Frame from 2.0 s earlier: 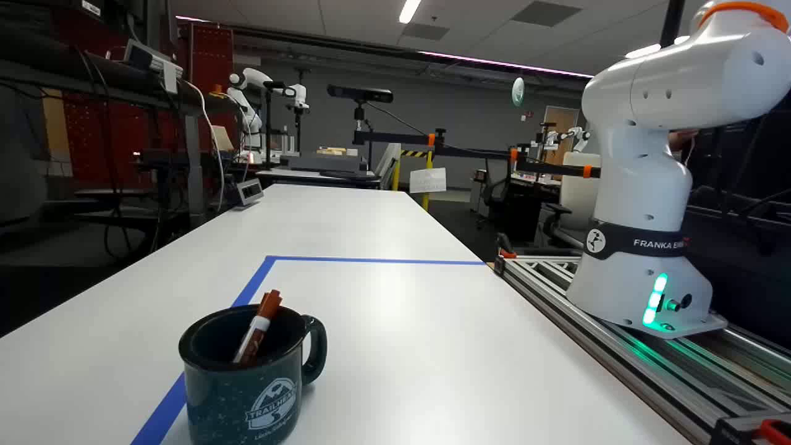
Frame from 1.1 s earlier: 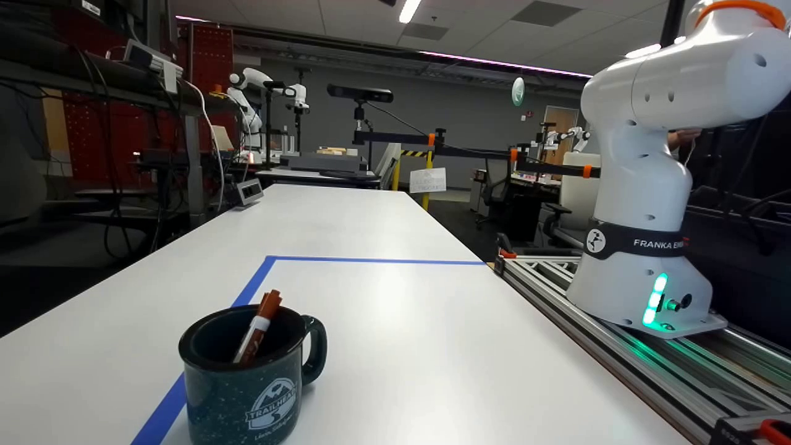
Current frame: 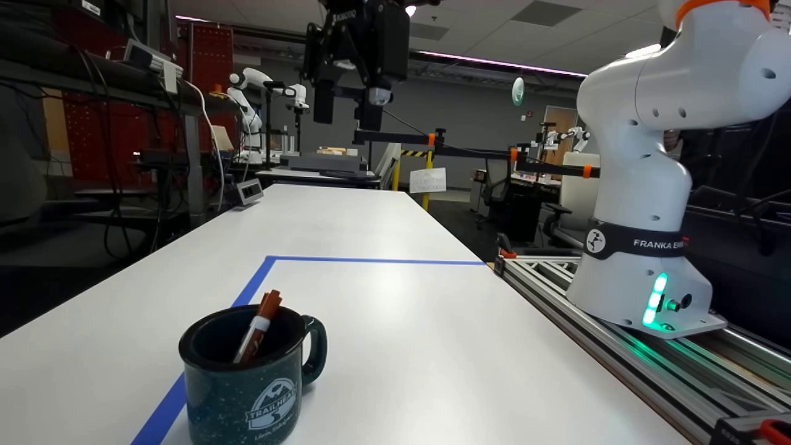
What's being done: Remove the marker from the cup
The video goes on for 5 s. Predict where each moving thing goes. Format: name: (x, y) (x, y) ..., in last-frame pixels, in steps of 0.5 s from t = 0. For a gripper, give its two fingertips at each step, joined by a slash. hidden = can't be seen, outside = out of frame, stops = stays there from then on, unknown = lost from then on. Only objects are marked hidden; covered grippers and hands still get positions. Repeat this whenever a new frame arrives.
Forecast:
gripper: (323, 125)/(367, 133) (305, 129)/(355, 139) (270, 174)/(330, 187) (226, 230)/(298, 246) (203, 263)/(276, 281) (207, 307)/(284, 324) (201, 315)/(267, 332) (209, 307)/(267, 324) (235, 295)/(283, 310) (242, 300)/(293, 316) (250, 315)/(298, 330)

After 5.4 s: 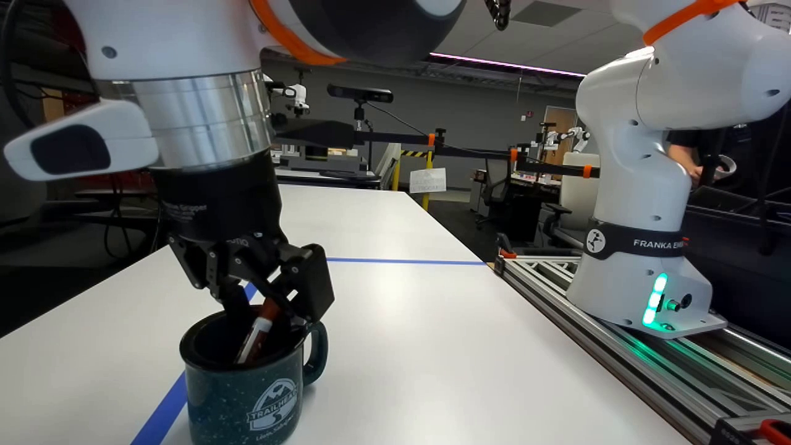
brown dry-erase marker: (248, 349) hidden hidden hidden hidden (237, 349) (245, 284) (253, 219) (265, 169) (294, 220) (324, 255)
dark green mug: (248, 376) (246, 375) (244, 375) (242, 375) (243, 375) (243, 375) (239, 376) (236, 377) stops
gripper: (243, 319)/(295, 335) (232, 337)/(284, 354) (221, 340)/(263, 355) (233, 348)/(248, 354) (234, 346)/(252, 352) (239, 342)/(254, 348) (230, 294)/(246, 300) (236, 167)/(248, 172) (266, 167)/(272, 172) (295, 222)/(299, 228) (324, 254)/(328, 259)

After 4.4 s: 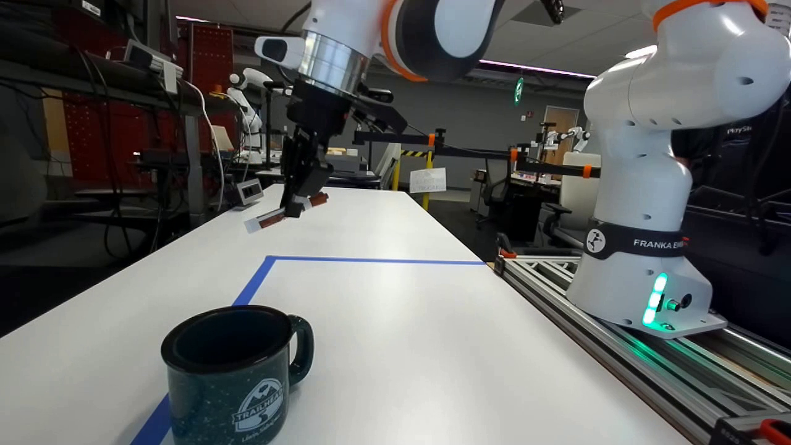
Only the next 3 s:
brown dry-erase marker: (287, 213) (322, 251) (328, 266) (336, 290) (332, 298) (330, 294) (327, 289)
gripper: (287, 211)/(291, 216) (323, 251)/(327, 257) (327, 265)/(331, 271) (336, 290)/(340, 297) (325, 282)/(332, 298) (324, 235)/(331, 260) (325, 231)/(316, 255)

